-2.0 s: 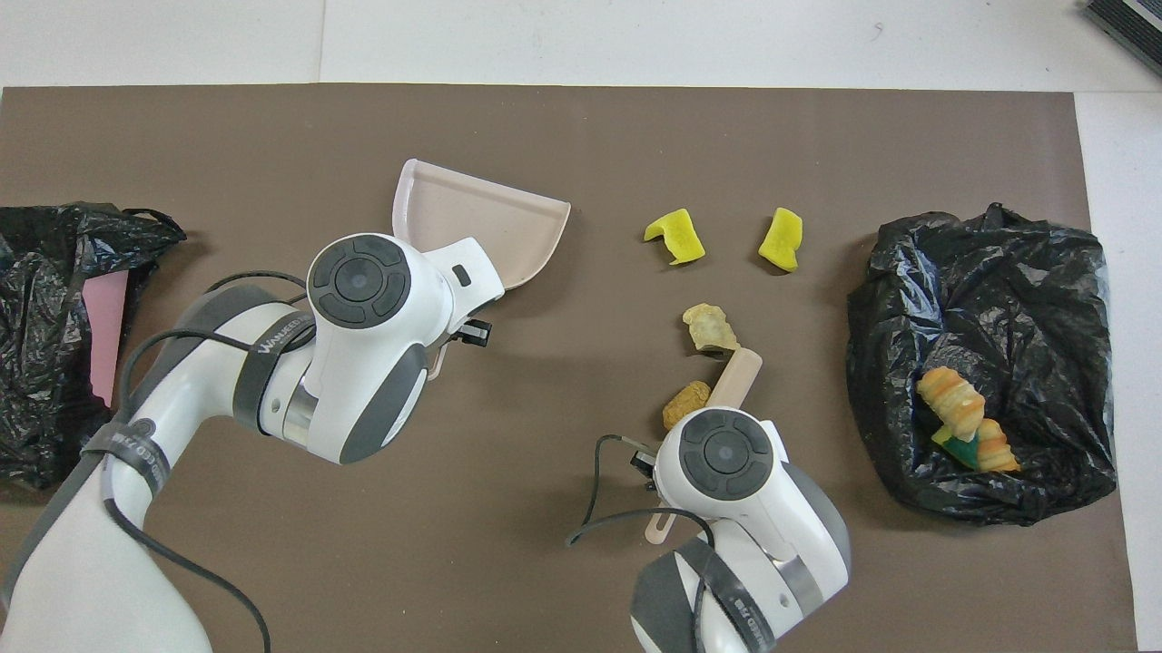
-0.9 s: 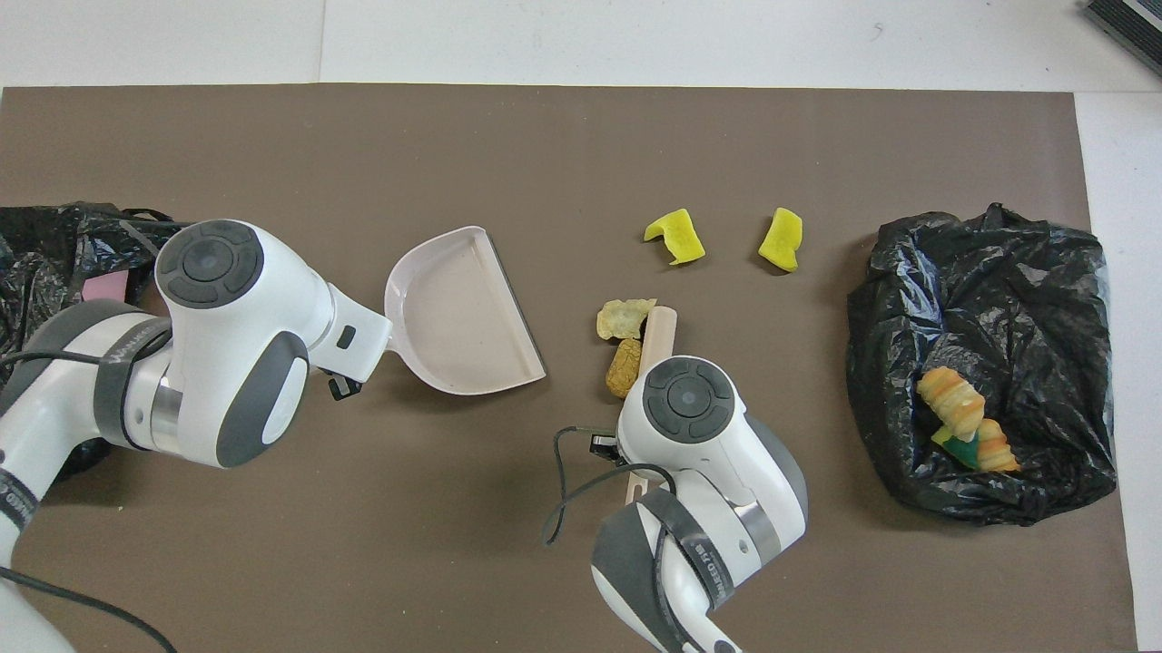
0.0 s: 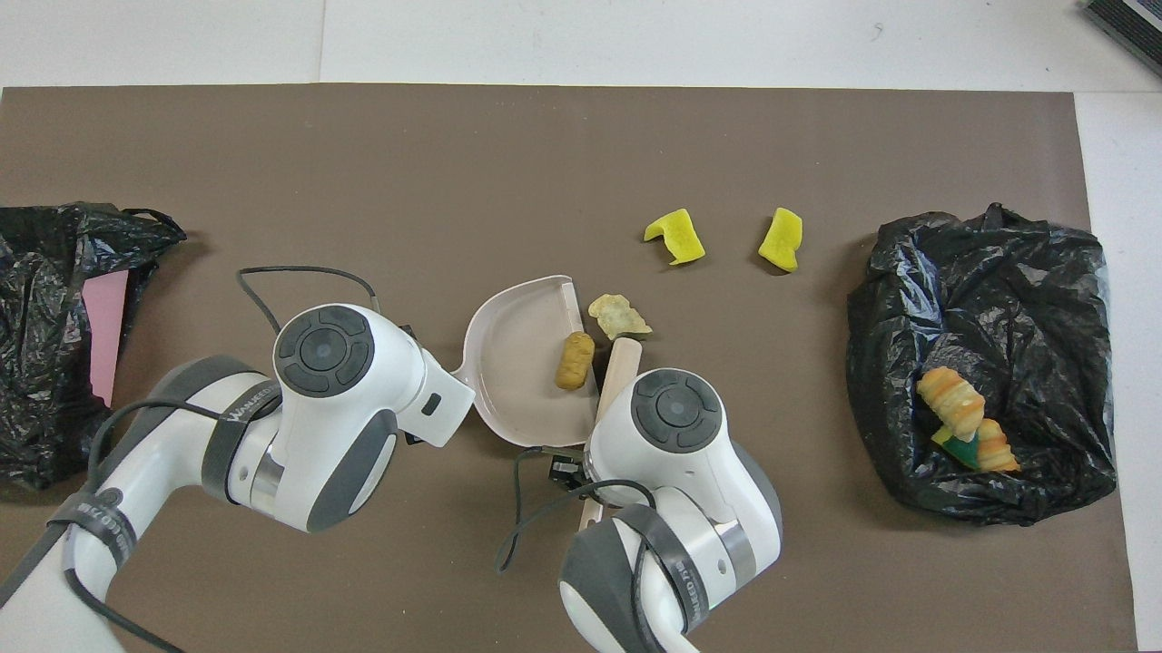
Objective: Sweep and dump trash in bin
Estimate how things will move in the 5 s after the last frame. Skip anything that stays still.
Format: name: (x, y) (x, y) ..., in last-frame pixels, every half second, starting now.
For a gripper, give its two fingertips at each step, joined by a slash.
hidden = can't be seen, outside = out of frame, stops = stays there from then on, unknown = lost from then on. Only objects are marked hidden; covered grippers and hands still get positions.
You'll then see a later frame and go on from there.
beige dustpan: (508, 363) (508, 359) (509, 355) (511, 352) (520, 352) (527, 356) (526, 359) (519, 357) (504, 347) (479, 332) (456, 320)
beige hand brush: (608, 441) (567, 437) (683, 345) (786, 268) hidden hidden hidden hidden hidden hidden hidden
brown nugget: (576, 359) (502, 329) (495, 324) (490, 321) (491, 325) (494, 330) (494, 332) (496, 328) (489, 319) (472, 306) (449, 294)
pale crumpled food scrap: (619, 316) (616, 321) (616, 321) (616, 321) (616, 321) (616, 321) (612, 324) (558, 359) (523, 376) (507, 369) (483, 359)
yellow sponge piece: (675, 236) (675, 236) (675, 236) (675, 236) (675, 236) (671, 237) (621, 252) (565, 274) (529, 279) (513, 267) (491, 254)
yellow sponge piece: (781, 239) (781, 239) hidden (781, 239) (781, 239) hidden hidden hidden (549, 386) (538, 381) (522, 363)
robot's left gripper: (427, 398)/(422, 377) (429, 395)/(425, 373) (424, 392)/(419, 371) (428, 394)/(421, 373) (440, 404)/(430, 385) (448, 414)/(436, 395) (445, 414)/(434, 394) (442, 408)/(433, 388) (430, 395)/(422, 375) (406, 380)/(399, 359) (383, 368)/(377, 348)
robot's right gripper: (603, 495)/(585, 490) (566, 493)/(547, 490) (690, 392)/(670, 392) (811, 328)/(791, 328) (835, 307)/(815, 309) (813, 319)/(794, 324) (707, 364)/(690, 370) (637, 424)/(620, 432) (632, 462)/(614, 470) (644, 477)/(624, 485) (629, 508)/(607, 512)

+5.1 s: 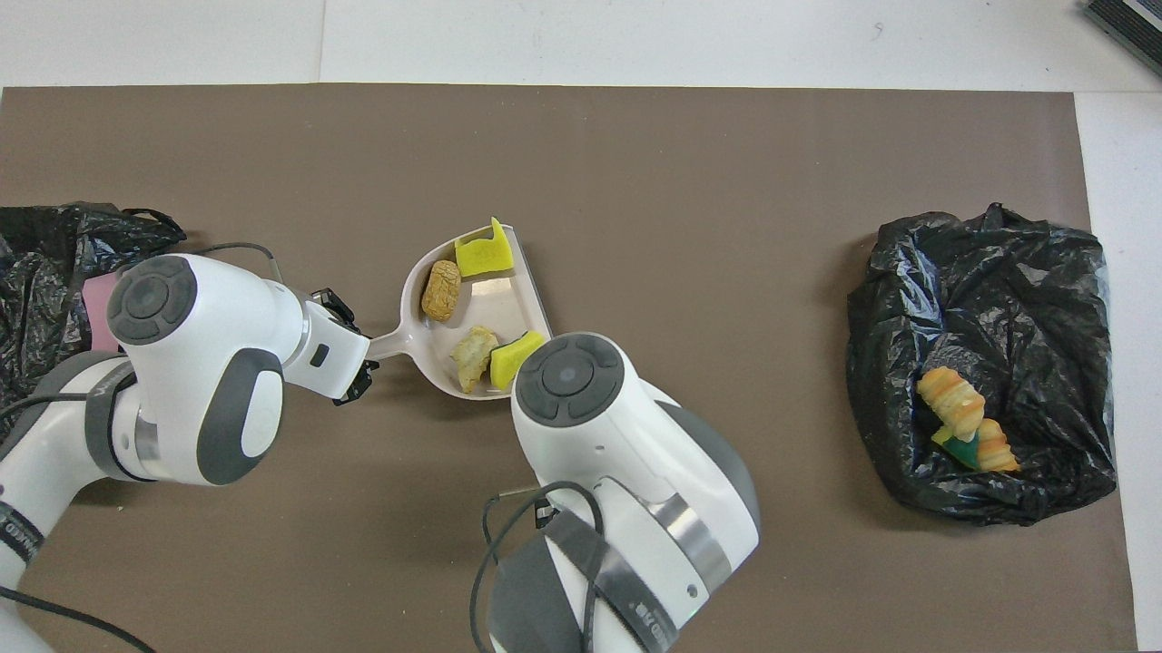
beige dustpan: (450, 316) (396, 285) (275, 253) (116, 290) (9, 328) (3, 319) hidden hidden hidden (123, 236) (293, 232)
beige hand brush: hidden (574, 533) (572, 570) stops
brown nugget: (441, 290) (378, 256) (259, 220) (110, 250) (2, 278) hidden (9, 312) (9, 310) hidden (9, 310) hidden
pale crumpled food scrap: (474, 355) (409, 329) (290, 304) (138, 338) (15, 374) hidden (0, 345) hidden hidden hidden hidden
yellow sponge piece: (483, 250) (426, 216) (315, 182) (179, 227) (53, 270) (23, 278) (25, 274) (24, 272) hidden hidden (24, 272)
yellow sponge piece: (516, 357) (456, 330) (339, 309) (186, 353) (52, 390) (18, 381) (22, 368) (22, 367) (22, 366) (22, 366) hidden
robot's left gripper: (370, 362)/(364, 341) (296, 330)/(291, 307) (167, 301)/(162, 276) outside outside outside outside outside outside (3, 304)/outside (243, 327)/(219, 317)
robot's right gripper: (622, 527)/(600, 530) (586, 612)/(565, 613) outside outside outside (599, 588)/(531, 583) (688, 454)/(608, 429) (877, 350)/(783, 332) (942, 344)/(843, 324) (974, 342)/(872, 325) (1041, 335)/(935, 319)

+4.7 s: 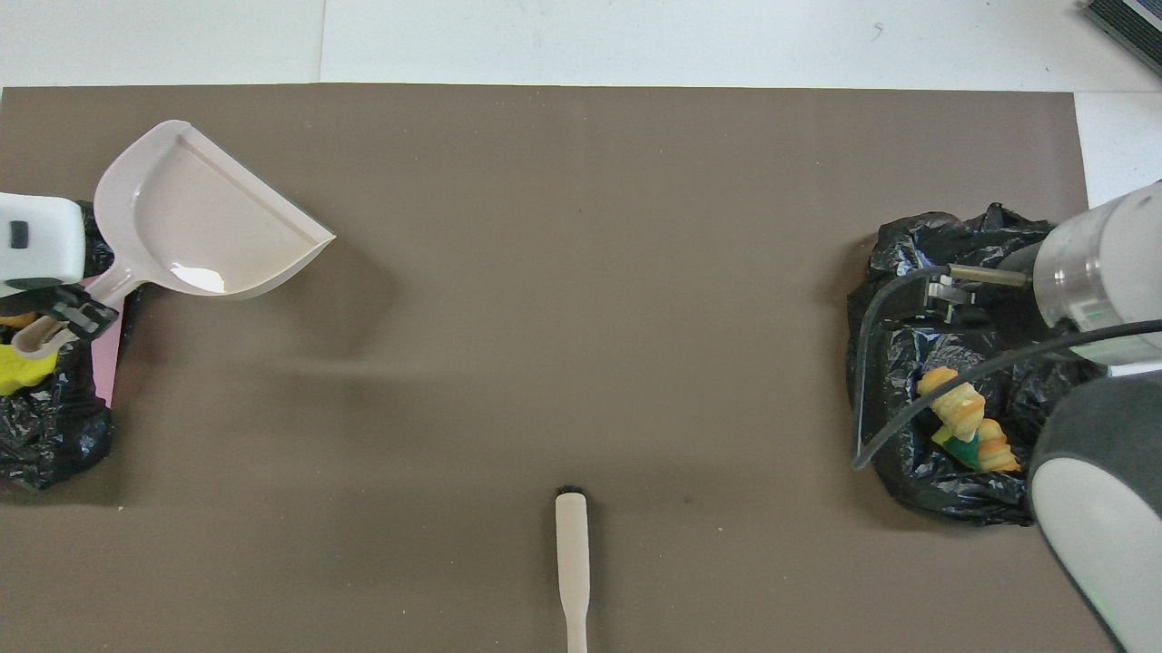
beige dustpan: (187, 225) (363, 237) (503, 255) (556, 289) stops
robot's left gripper: (105, 315)/(83, 298) (321, 330)/(297, 322) (490, 341)/(467, 337) (561, 365)/(539, 364) (541, 325)/(473, 331) (423, 277)/(349, 284) (294, 270)/(213, 275) (242, 271)/(158, 273) (224, 283)/(137, 285) (194, 284)/(99, 283) (190, 296)/(94, 292)
robot's right gripper: (996, 338)/(892, 318) (1071, 331)/(966, 314) (1079, 330)/(974, 314) (1071, 330)/(965, 315) (1078, 329)/(974, 313) stops

